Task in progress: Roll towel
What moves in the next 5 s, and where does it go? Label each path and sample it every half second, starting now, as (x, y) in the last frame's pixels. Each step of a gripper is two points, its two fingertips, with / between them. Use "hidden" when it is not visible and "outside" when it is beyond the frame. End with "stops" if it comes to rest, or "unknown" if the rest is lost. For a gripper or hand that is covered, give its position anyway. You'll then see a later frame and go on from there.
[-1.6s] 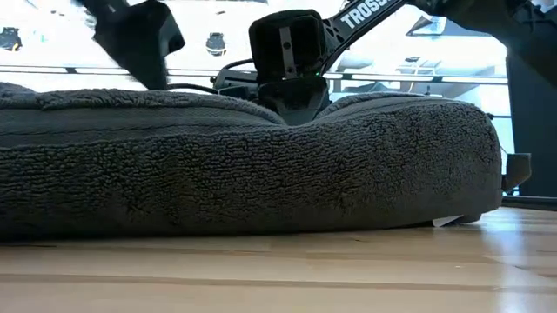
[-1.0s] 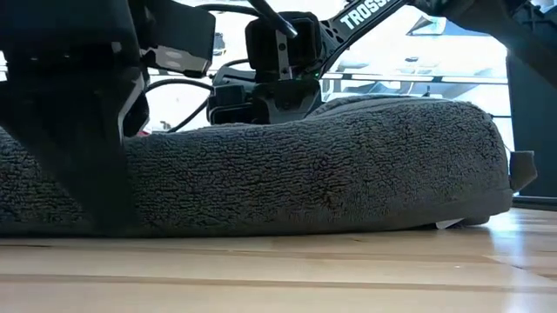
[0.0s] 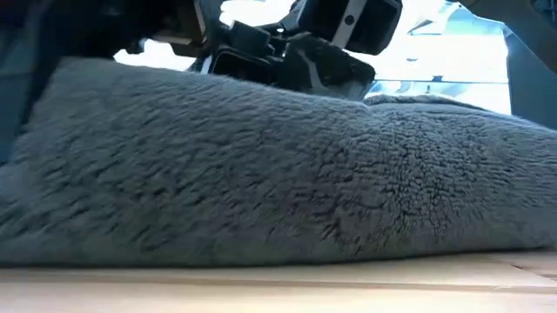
gray towel: (248, 170) (240, 164) (235, 160) (237, 161) (243, 170) (252, 186) (252, 191) (242, 185) (243, 179) (251, 179) (265, 180)
robot's left gripper: (32, 178)/outside outside outside outside outside outside outside outside outside outside outside
robot's right gripper: (350, 146)/(323, 196) (303, 83)/(257, 128) outside outside/(190, 23) (159, 26)/(135, 84) (220, 184)/(184, 192) (219, 257)/(206, 250) (203, 239)/(200, 237) (291, 233)/(285, 232) (299, 205)/(298, 205) (300, 201)/(298, 203)

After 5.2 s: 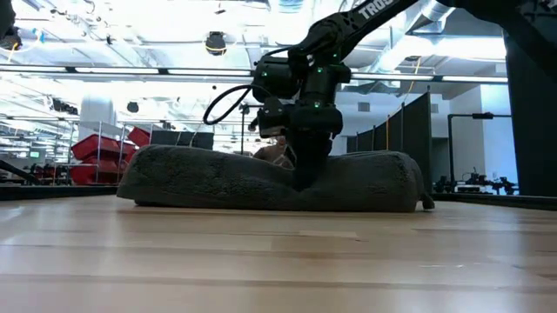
robot's left gripper: outside outside outside outside outside outside outside outside outside outside (144, 17)/(144, 17)
robot's right gripper: (298, 200)/(295, 202) (297, 175)/(292, 181) (291, 151)/(284, 159) (293, 109)/(287, 121) outside outside outside (365, 22)/(365, 22) outside (423, 19)/(423, 19) (422, 44)/(422, 44)

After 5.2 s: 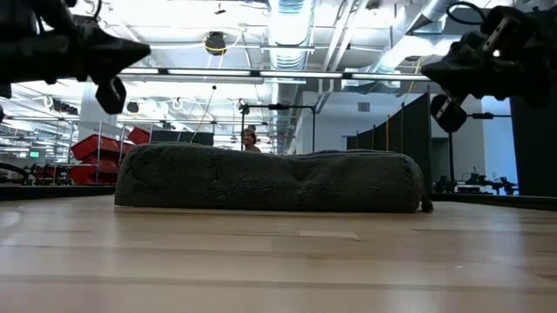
robot's left gripper: (150, 52)/(150, 52) (152, 72)/(152, 72) (151, 93)/(151, 93) stops
robot's right gripper: (422, 65)/(422, 65) (420, 84)/(420, 84) (420, 127)/(420, 127) (477, 83)/(477, 83) (510, 25)/(510, 25) (497, 43)/(497, 43) (435, 82)/(435, 82) stops

